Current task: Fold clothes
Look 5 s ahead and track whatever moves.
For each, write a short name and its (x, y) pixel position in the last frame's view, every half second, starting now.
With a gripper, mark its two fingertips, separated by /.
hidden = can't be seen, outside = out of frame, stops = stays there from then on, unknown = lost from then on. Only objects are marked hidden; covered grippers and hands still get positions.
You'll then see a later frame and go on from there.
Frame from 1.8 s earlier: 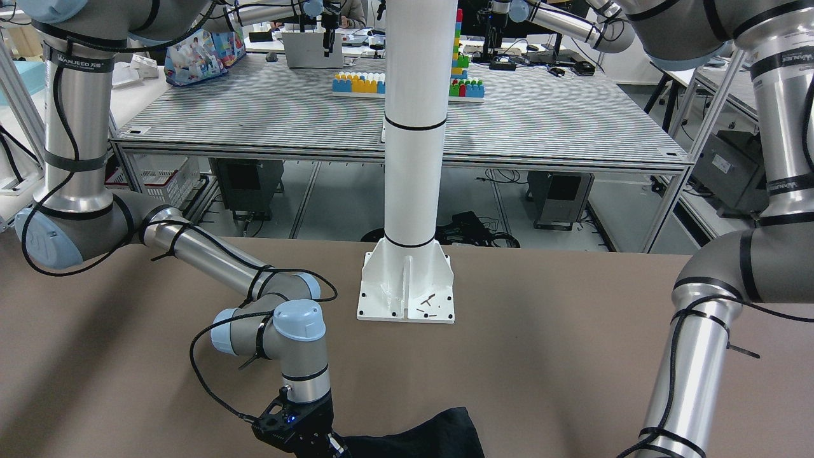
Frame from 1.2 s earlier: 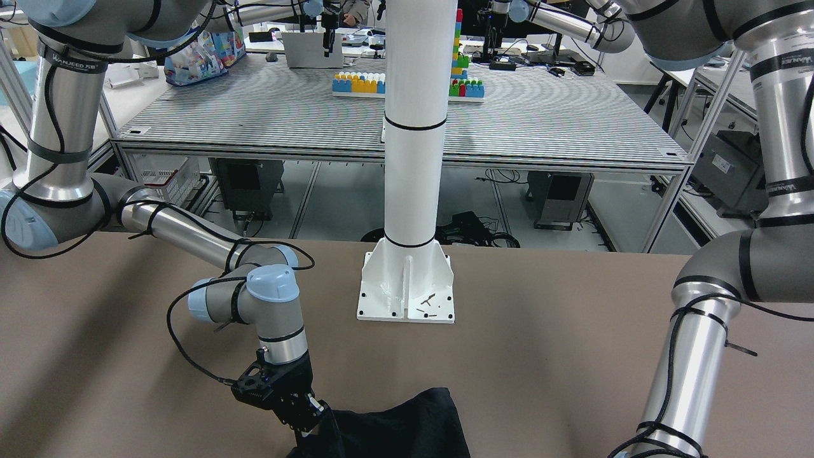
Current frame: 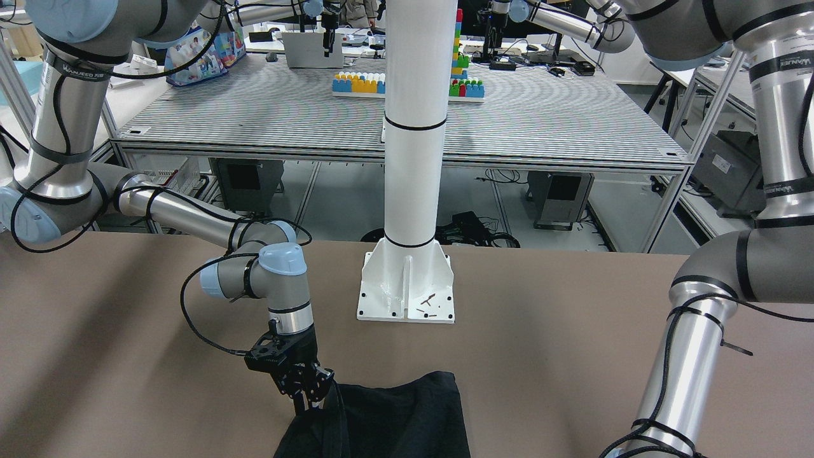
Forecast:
left gripper: (319, 407)/(300, 416) (334, 422)/(284, 430) (347, 439)/(290, 443) (359, 456)/(301, 457) (364, 457)/(306, 457) (351, 457)/(291, 457) (336, 457)/(275, 457) (325, 456)/(262, 456) (364, 425)/(311, 427) (387, 405)/(340, 408) (384, 402)/(336, 407)

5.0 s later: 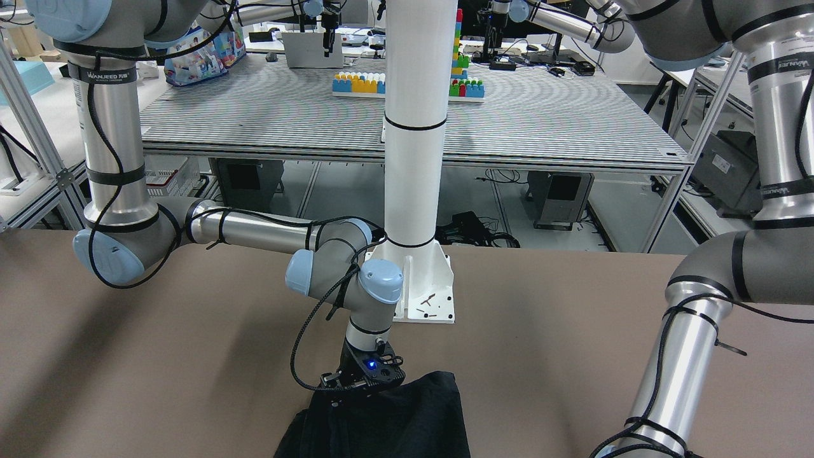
black garment: (382, 424) (382, 424) (382, 424) (380, 423) (371, 420) (364, 417) stops
left gripper: (384, 402)/(336, 407) (370, 399)/(334, 404) (357, 396)/(331, 401) (341, 392)/(326, 397) (315, 386)/(302, 391) (295, 380)/(282, 387) outside outside outside outside outside

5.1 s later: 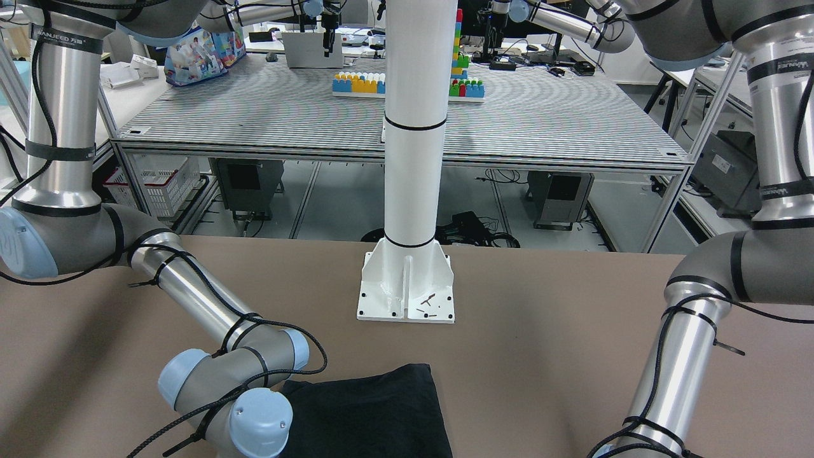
black garment: (360, 419) (360, 419) (360, 419) (360, 419) (360, 419) (360, 419) (360, 419) (360, 419) (369, 418) (377, 417) (400, 418)

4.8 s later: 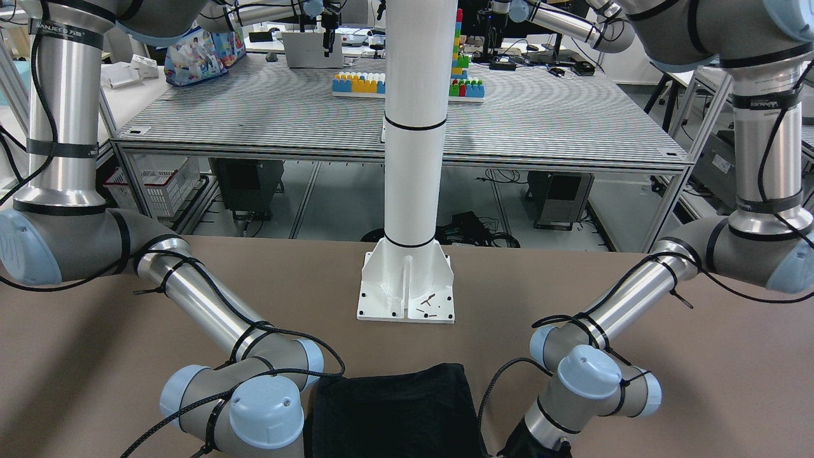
black garment: (394, 417) (407, 418) (418, 419) stops
left gripper: outside outside outside (420, 457)/(362, 457) (416, 457)/(360, 457) (410, 457)/(357, 457) (403, 457)/(353, 457) (399, 457)/(350, 457) (396, 457)/(348, 457) (372, 439)/(329, 439) (344, 416)/(309, 417)
right gripper: outside outside outside (501, 422)/(525, 427) (496, 411)/(518, 417) (488, 392)/(508, 400) (480, 374)/(497, 383) (482, 372)/(494, 379) stops

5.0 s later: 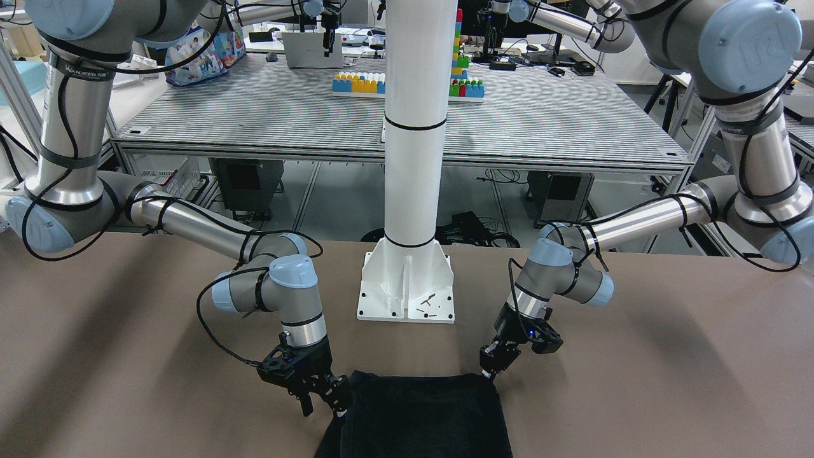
black garment: (418, 419) (418, 419) (418, 419) (418, 419) (402, 406) (388, 397) (388, 403) hidden hidden hidden hidden
left gripper: (342, 415)/(308, 416) (356, 408)/(326, 411) (363, 402)/(341, 406) (358, 400)/(350, 402) (347, 367)/(342, 370) (338, 343)/(333, 346) (334, 365)/(329, 368) outside outside outside outside
right gripper: (483, 375)/(488, 378) (483, 375)/(488, 378) (483, 375)/(488, 378) (483, 375)/(488, 378) (474, 356)/(479, 358) (466, 343)/(471, 346) (468, 366)/(473, 369) outside outside outside outside

